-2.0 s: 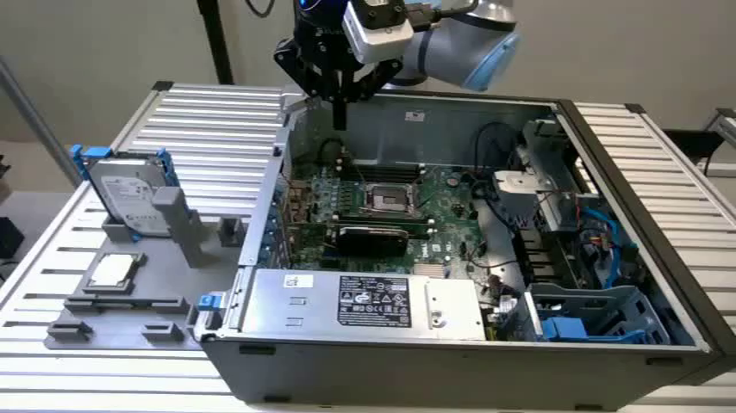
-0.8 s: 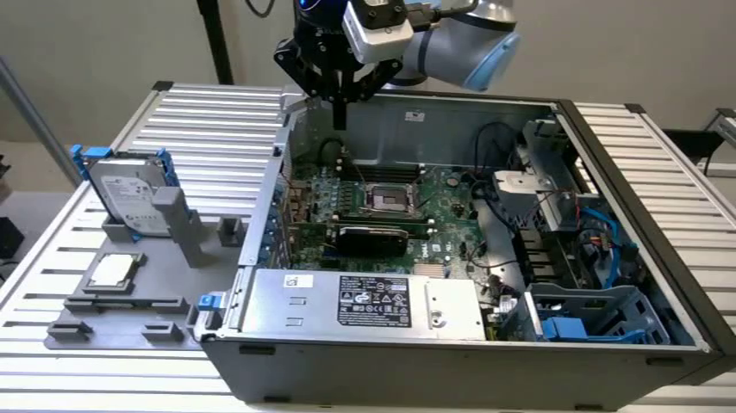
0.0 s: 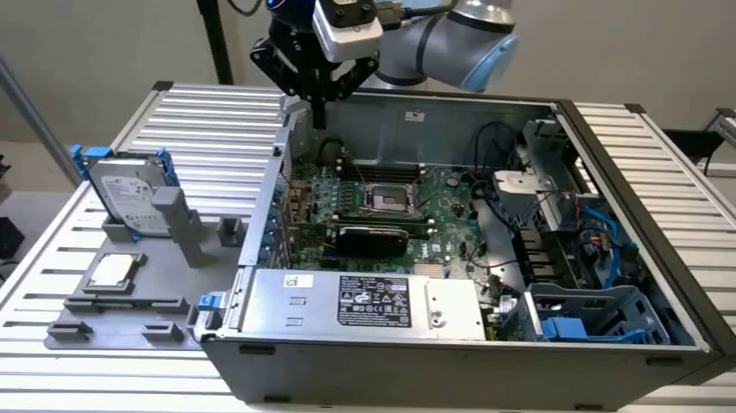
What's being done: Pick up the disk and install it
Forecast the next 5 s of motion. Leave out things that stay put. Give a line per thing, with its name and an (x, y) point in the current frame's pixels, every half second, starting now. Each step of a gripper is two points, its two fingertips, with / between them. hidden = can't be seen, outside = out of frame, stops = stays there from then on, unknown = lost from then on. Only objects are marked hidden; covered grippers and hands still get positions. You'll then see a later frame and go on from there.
black two-finger gripper: (316, 128)/(322, 128) (296, 127)/(302, 127) (277, 126)/(282, 126) (257, 125)/(263, 125) (237, 123)/(243, 123) (218, 122)/(224, 122) (199, 119)/(205, 119) (180, 116)/(186, 116) (162, 114)/(168, 114) (144, 115)/(150, 115) (127, 117)/(133, 117)

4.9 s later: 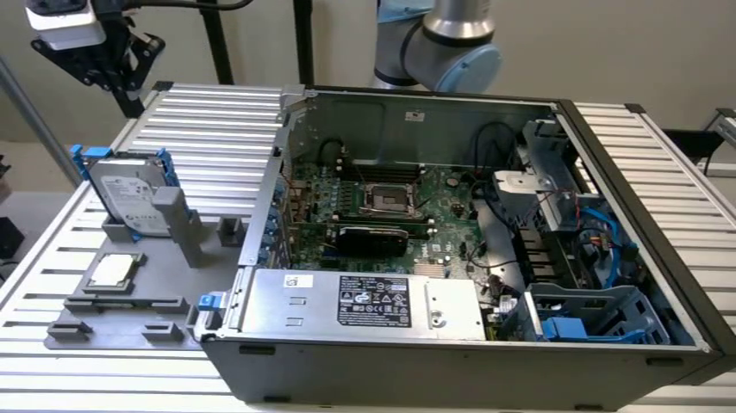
black two-finger gripper: (131, 117)/(137, 117) (112, 117)/(117, 117) (93, 117)/(99, 117) (77, 116)/(83, 117) stops

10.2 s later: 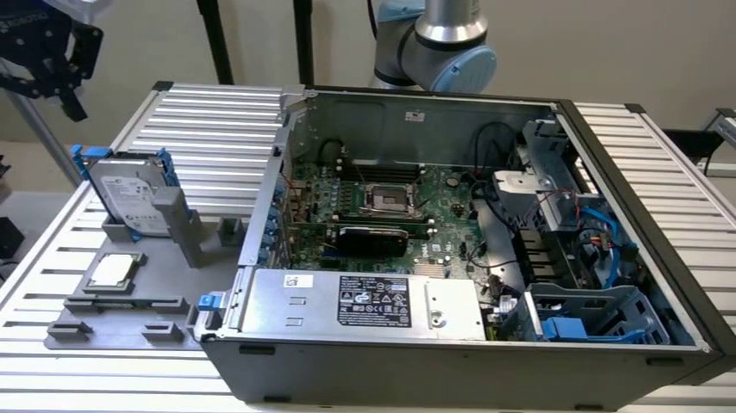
black two-finger gripper: (77, 120)/(83, 118) (77, 121)/(83, 118) (77, 122)/(83, 118) (77, 122)/(83, 118) (77, 122)/(82, 118) (76, 122)/(81, 119) (75, 122)/(80, 119) (76, 124)/(80, 121) (79, 128)/(83, 124) (82, 134)/(86, 129) (81, 140)/(89, 130)

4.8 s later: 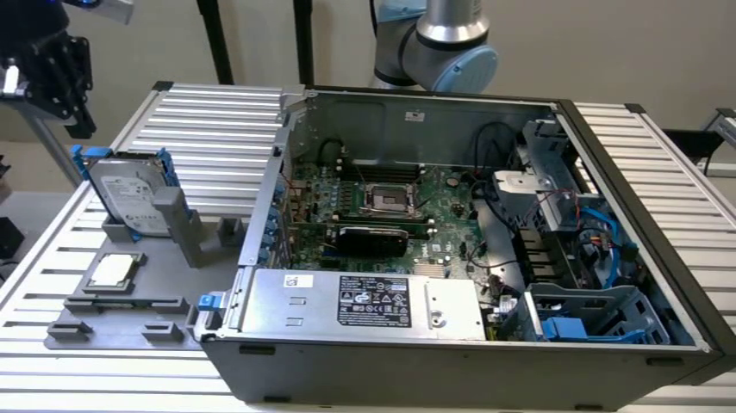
black two-finger gripper: (83, 138)/(87, 132) (79, 144)/(93, 127) (76, 150)/(98, 122) (80, 156)/(101, 127) (84, 162)/(104, 133) (88, 167)/(107, 139) (91, 173)/(110, 145) (94, 179)/(112, 150) (97, 184)/(116, 155) (100, 188)/(118, 159) (102, 190)/(119, 162)

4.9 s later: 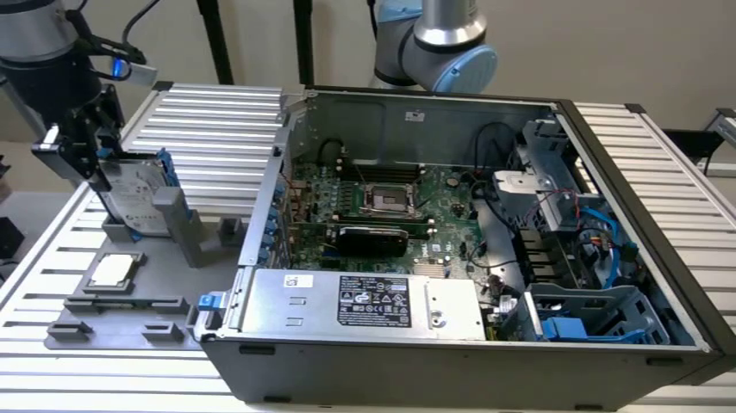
black two-finger gripper: (102, 190)/(120, 162) (102, 190)/(119, 162) (102, 190)/(117, 165) (105, 189)/(115, 170) stops

